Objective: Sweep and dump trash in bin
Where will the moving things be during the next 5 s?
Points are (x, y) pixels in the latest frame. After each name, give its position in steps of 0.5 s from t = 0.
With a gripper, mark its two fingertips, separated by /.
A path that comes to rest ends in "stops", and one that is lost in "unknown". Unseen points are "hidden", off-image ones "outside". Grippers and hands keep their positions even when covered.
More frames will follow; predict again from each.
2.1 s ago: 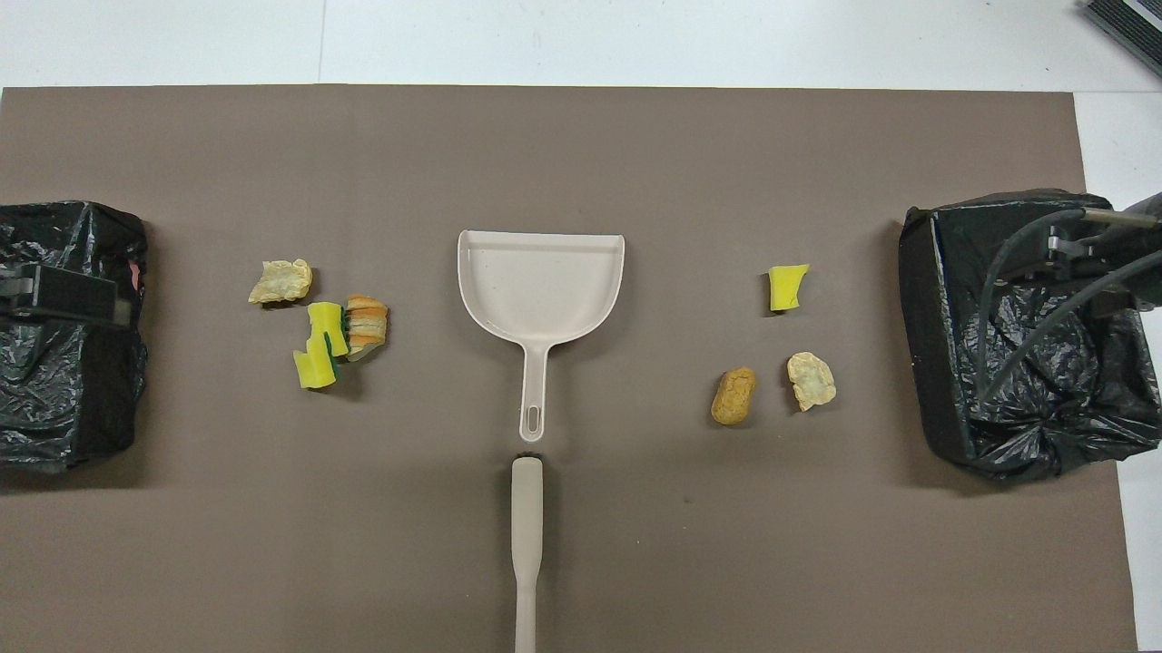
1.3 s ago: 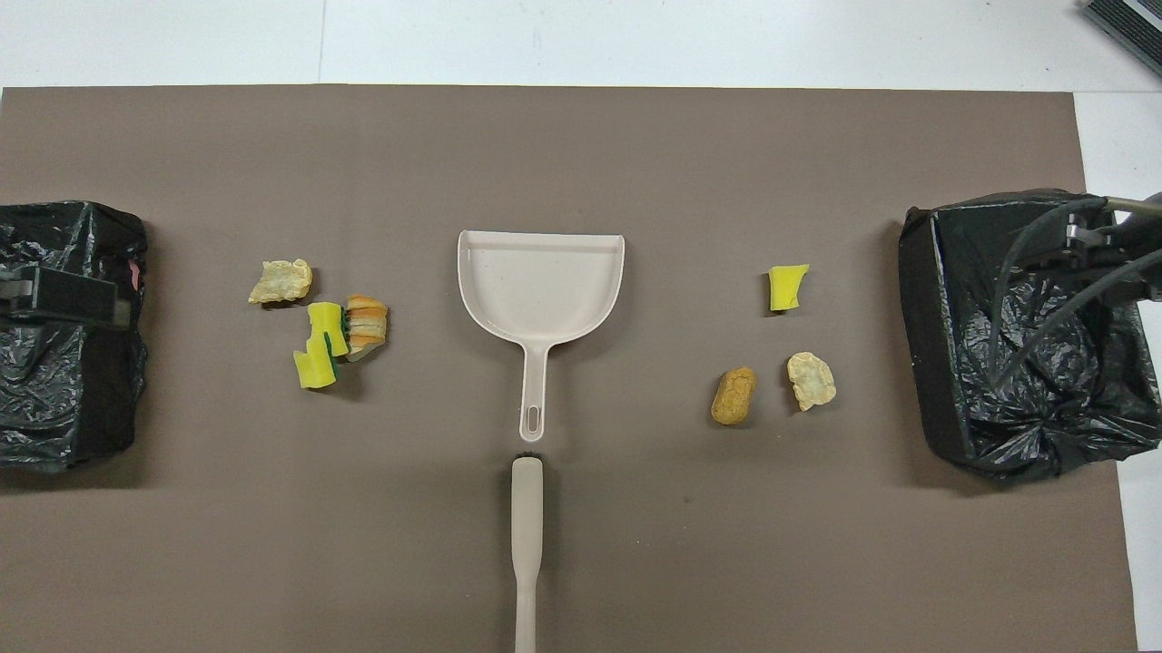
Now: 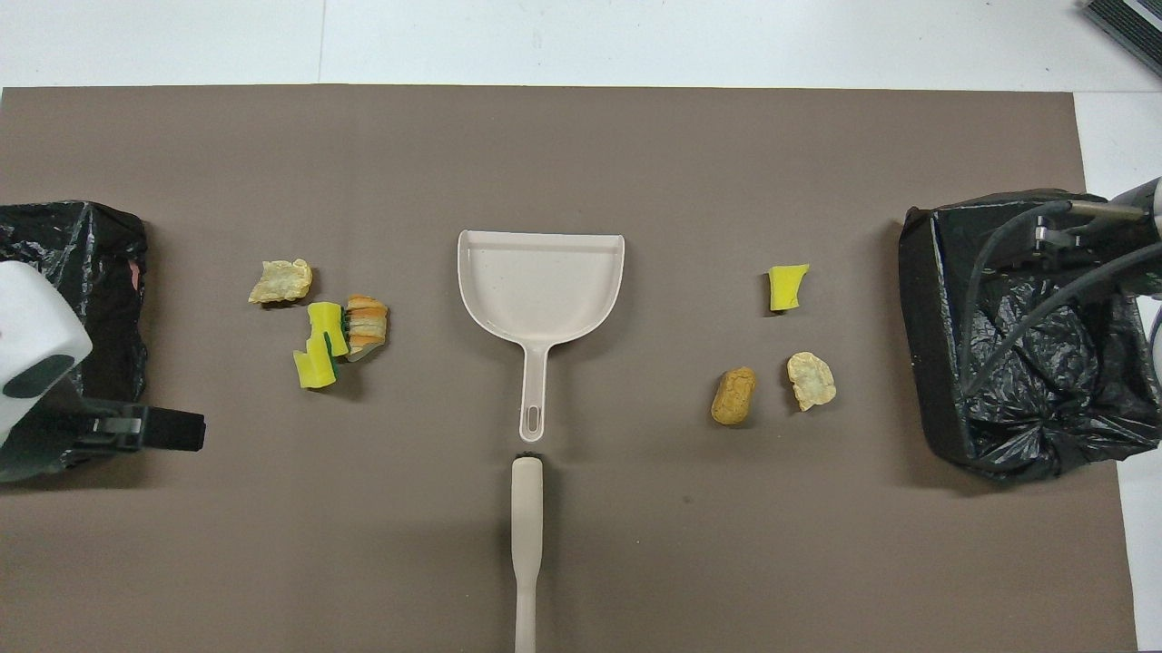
beige hand brush: (527, 568) (527, 568) (527, 568) (527, 568) (527, 568) (527, 568) (527, 568) (527, 568) (526, 568) (521, 581) (478, 593)
robot's left gripper: (191, 432)/(85, 428) (276, 496)/(179, 486) (431, 524)/(345, 518) (523, 597)/(447, 596) (554, 631)/(482, 630) (559, 640)/(487, 638) (560, 636)/(489, 634) (547, 631)/(505, 631) (536, 631)/(517, 630) (529, 638)/(509, 637) outside
robot's right gripper: (1080, 289)/(979, 272) (1055, 280)/(954, 266) (856, 266)/(765, 256) (661, 307)/(582, 298) (592, 335)/(514, 335) (548, 357)/(477, 361) (573, 380)/(509, 384) (556, 387)/(534, 388) (557, 380)/(534, 382) (592, 359)/(571, 370) (609, 349)/(593, 366)

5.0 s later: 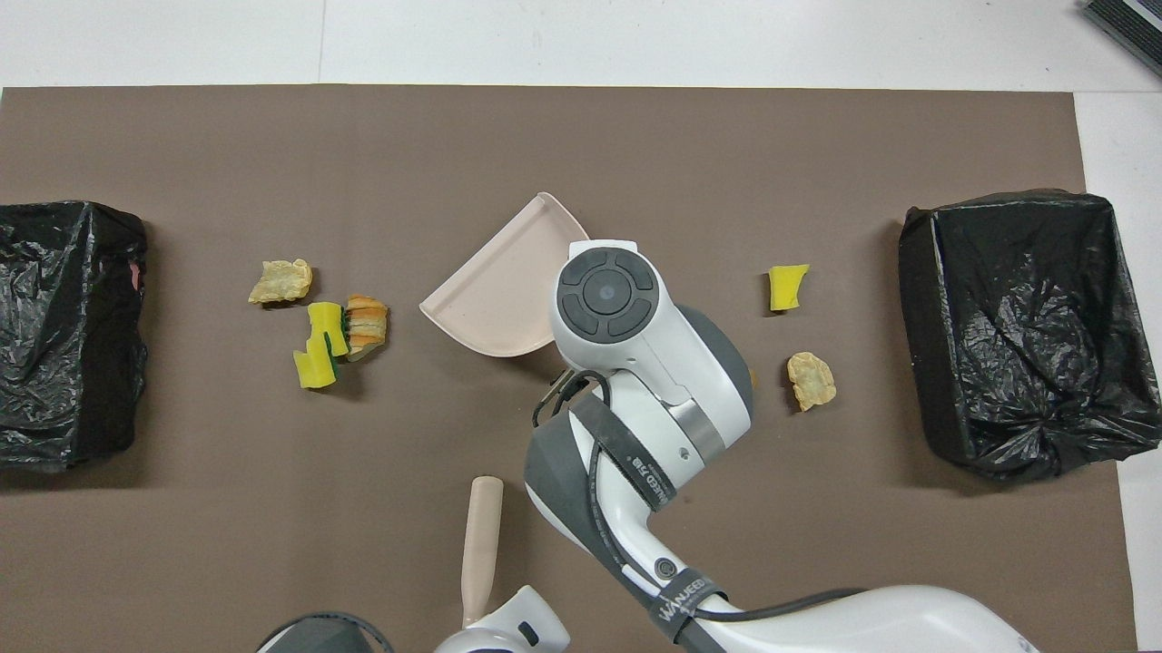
beige dustpan: (528, 298) (528, 298) (527, 299) (531, 302) (534, 308) (530, 330) (533, 341) (537, 343) (543, 343) stops
beige hand brush: (477, 593) (382, 562) (269, 474) (201, 379) (201, 348) (258, 361) (309, 371) (382, 383) (417, 383) (376, 369) (346, 342)
pale crumpled food scrap: (281, 281) (281, 281) (281, 281) (281, 281) (283, 281) (295, 280) (344, 286) (424, 295) (469, 283) stops
yellow-green sponge piece: (329, 328) (329, 328) (329, 328) (329, 328) (329, 328) (329, 328) (347, 330) (419, 343) (455, 324) stops
yellow-green sponge piece: (314, 365) (314, 365) (314, 365) (314, 365) (314, 365) (319, 365) (352, 376) (422, 407) (444, 412) (417, 400) (387, 369)
striped bread chunk: (367, 326) (367, 326) (367, 326) (367, 326) (367, 326) (367, 326) (381, 330) (447, 347) (488, 358) (498, 359) (499, 361)
robot's left gripper: outside outside (260, 533)/(236, 535) (194, 421)/(172, 425) (213, 400)/(193, 404) (271, 415)/(252, 418) (314, 422)/(296, 424) (402, 444)/(383, 444) (444, 442)/(426, 444) (384, 432)/(365, 435) (329, 382)/(311, 388)
robot's right gripper: (609, 349)/(593, 366) (608, 348)/(592, 365) (609, 345)/(594, 363) (616, 340)/(603, 358) (620, 339)/(607, 358) (622, 335)/(618, 357) (625, 335)/(622, 357) (628, 332)/(626, 355) (634, 328)/(633, 350) stops

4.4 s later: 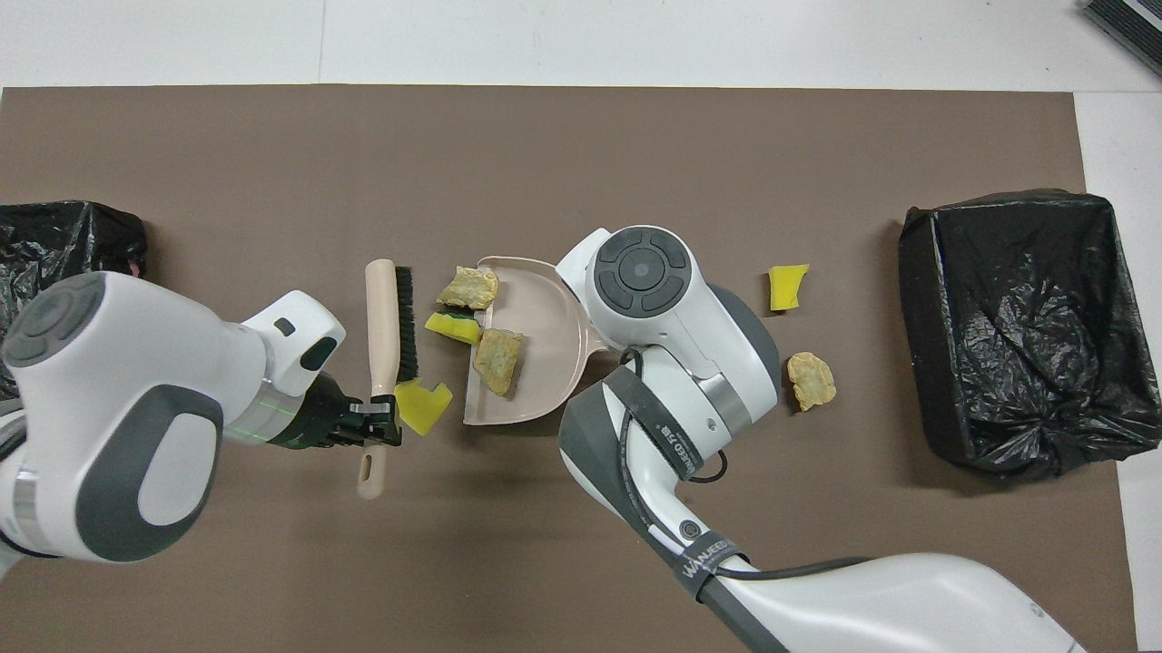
beige hand brush: (381, 374) (351, 346) (320, 318) (386, 366) (404, 348) (414, 304) (406, 271) (356, 287) (347, 325) (403, 358) (453, 381)
pale crumpled food scrap: (468, 288) (468, 288) (468, 288) (468, 288) (469, 288) (470, 285) (465, 290) (465, 290) (465, 290) (476, 289) (505, 288)
yellow-green sponge piece: (454, 326) (456, 326) (457, 325) (457, 325) (458, 324) (461, 316) (453, 323) (448, 321) (450, 321) (466, 322) (504, 326)
yellow-green sponge piece: (421, 404) (392, 374) (362, 344) (427, 397) (449, 373) (449, 343) (432, 342) (426, 337) (425, 337) (444, 345) (486, 360)
striped bread chunk: (497, 359) (498, 361) (499, 363) (499, 363) (499, 363) (499, 363) (499, 363) (499, 363) (499, 363) (508, 366) (534, 375)
robot's left gripper: (397, 433)/(378, 436) (333, 392)/(314, 398) (342, 368)/(326, 374) (409, 423)/(391, 428) (430, 399)/(413, 405) (449, 351)/(434, 359) (454, 314)/(440, 325) (364, 344)/(345, 348) (342, 391)/(323, 391) (404, 414)/(386, 412) (463, 440)/(444, 439)

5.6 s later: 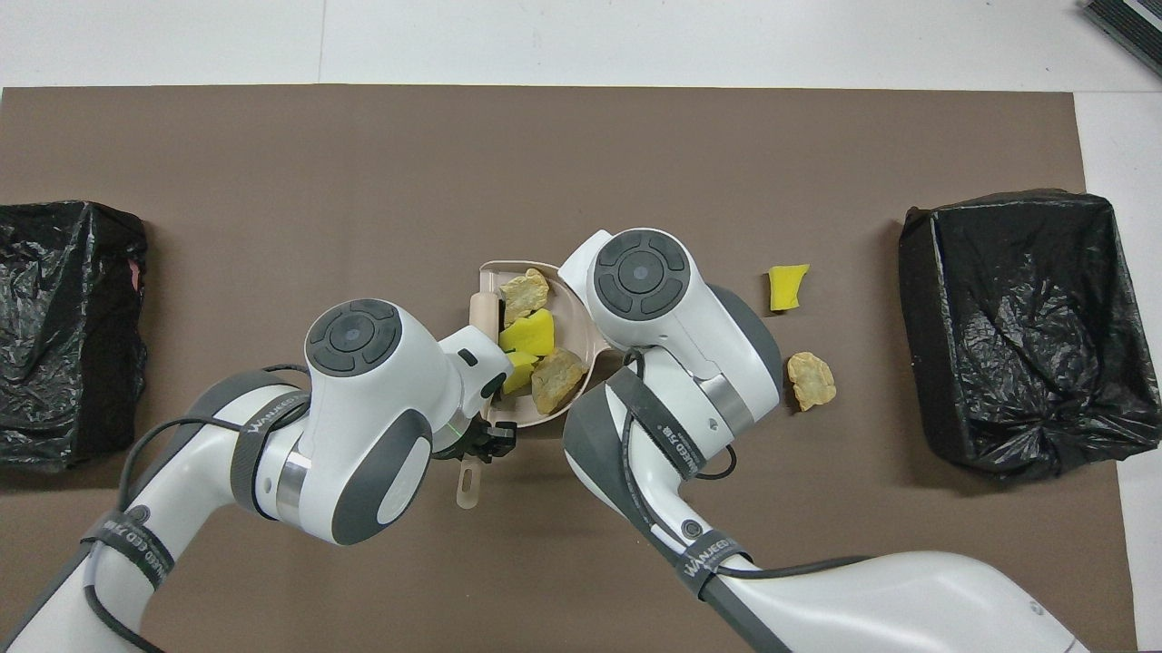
beige dustpan: (550, 345) (553, 336) (550, 332) (561, 315) (655, 278) (865, 279) (1069, 304) (1126, 312) (1094, 299) (1114, 302) (1147, 294)
beige hand brush: (477, 397) (453, 387) (399, 374) (372, 391) (369, 397) (413, 466) (455, 501) (461, 502) (472, 502) stops
pale crumpled food scrap: (523, 294) (522, 285) (521, 281) (533, 264) (626, 222) (819, 224) (1014, 253) (1066, 261) (1006, 253) (982, 272) (982, 279)
yellow-green sponge piece: (528, 334) (526, 325) (525, 323) (535, 307) (630, 271) (833, 272) (1037, 298) (1087, 304) (1024, 292) (1002, 308) (1006, 319)
yellow-green sponge piece: (512, 370) (505, 370) (494, 382) (501, 365) (592, 337) (794, 340) (998, 368) (1047, 370) (989, 351) stops
striped bread chunk: (556, 379) (555, 370) (554, 367) (564, 351) (660, 321) (866, 326) (1069, 351) (1121, 355) (1059, 340) (1026, 359) (1020, 388)
robot's left gripper: (486, 451)/(467, 451) (471, 441)/(452, 441) (403, 440)/(381, 441) (380, 456)/(357, 457) (378, 460)/(355, 462) (428, 528)/(406, 530) (467, 558)/(447, 560) (474, 556)/(452, 558) (493, 554)/(434, 562) (468, 477)/(400, 498) (377, 412)/(307, 429)
robot's right gripper: (641, 325)/(641, 347) (640, 316)/(640, 338) (639, 316)/(639, 338) (650, 305)/(650, 327) (771, 270)/(769, 295) (991, 265)/(991, 291) outside outside outside outside outside

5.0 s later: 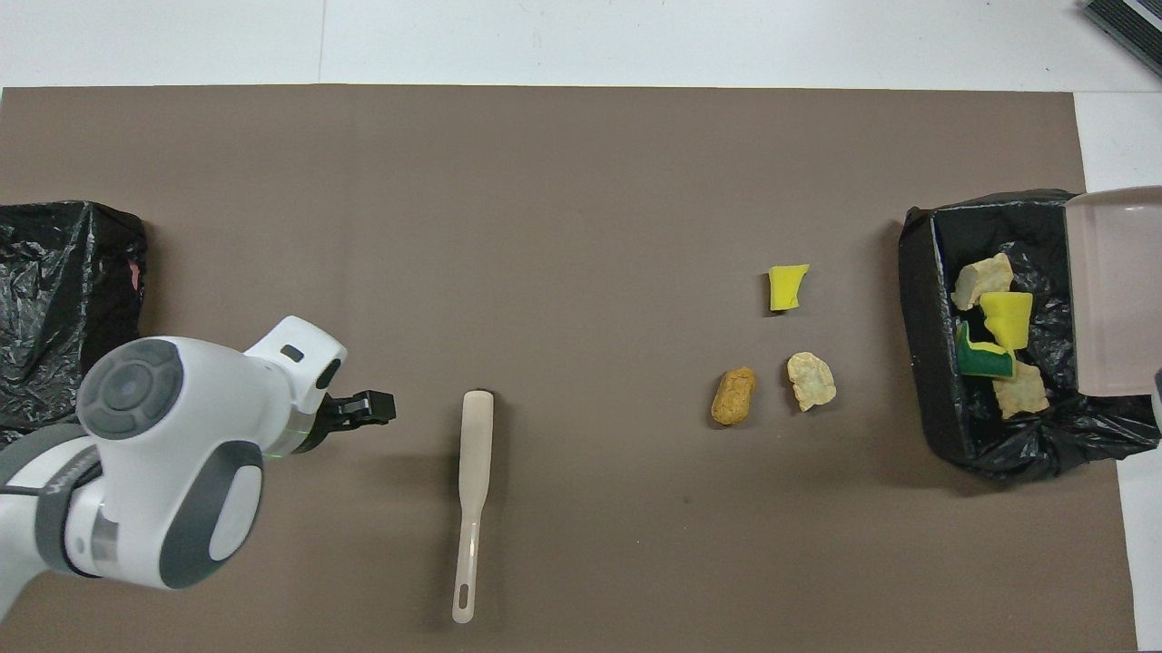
beige dustpan: (1147, 294) (996, 230) (787, 162) (641, 141) (535, 195) (496, 225) (492, 234) stops
robot's left gripper: (377, 412)/(307, 429) (239, 379)/(158, 390) (191, 310)/(98, 318) (176, 296)/(80, 304) (112, 325)/outside (112, 328)/(0, 339) (112, 328)/(1, 340) (113, 329)/(2, 340) (122, 315)/(13, 325) (142, 301)/(35, 310) (146, 302)/(40, 310)
robot's right gripper: outside outside (894, 232)/(871, 255) (682, 224)/(657, 233) (548, 282)/(525, 286) (519, 301)/(497, 305) (514, 309)/(490, 312) (546, 285)/(496, 284) (539, 334)/(469, 325) (507, 489)/(431, 482) (509, 525)/(438, 521)

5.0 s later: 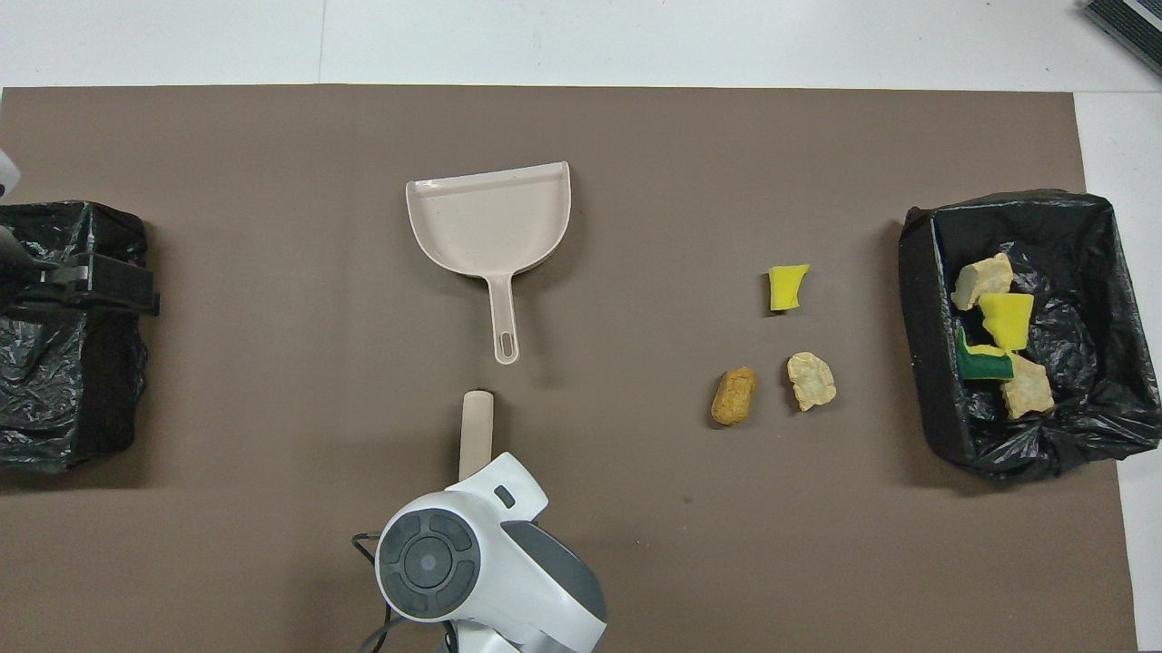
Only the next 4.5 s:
beige hand brush: (472, 502) (472, 502) (472, 500) (471, 496) (493, 488) (582, 492) (710, 507) (820, 505) (817, 445) (761, 372)
pale oval food scrap: (810, 379) (810, 379) (810, 379) (810, 379) (810, 379) (810, 379) (810, 379) (810, 379) (808, 378) (749, 322)
robot's left gripper: (146, 302)/(40, 310) (148, 303)/(42, 311) (151, 305)/(45, 312) (151, 305)/(46, 312) (178, 294)/(75, 302) (329, 255)/(238, 270) (440, 240)/(361, 259) (524, 271)/(455, 283) (555, 317)/(489, 325) (540, 326)/(497, 331)
robot's right gripper: (509, 525)/(438, 521) (514, 563)/(446, 561) (508, 574)/(443, 574) (488, 571)/(462, 570) (481, 547)/(461, 546) (581, 564)/(561, 560) (715, 577)/(695, 568) (800, 573)/(781, 559) (796, 509)/(778, 497) (735, 428)/(719, 417)

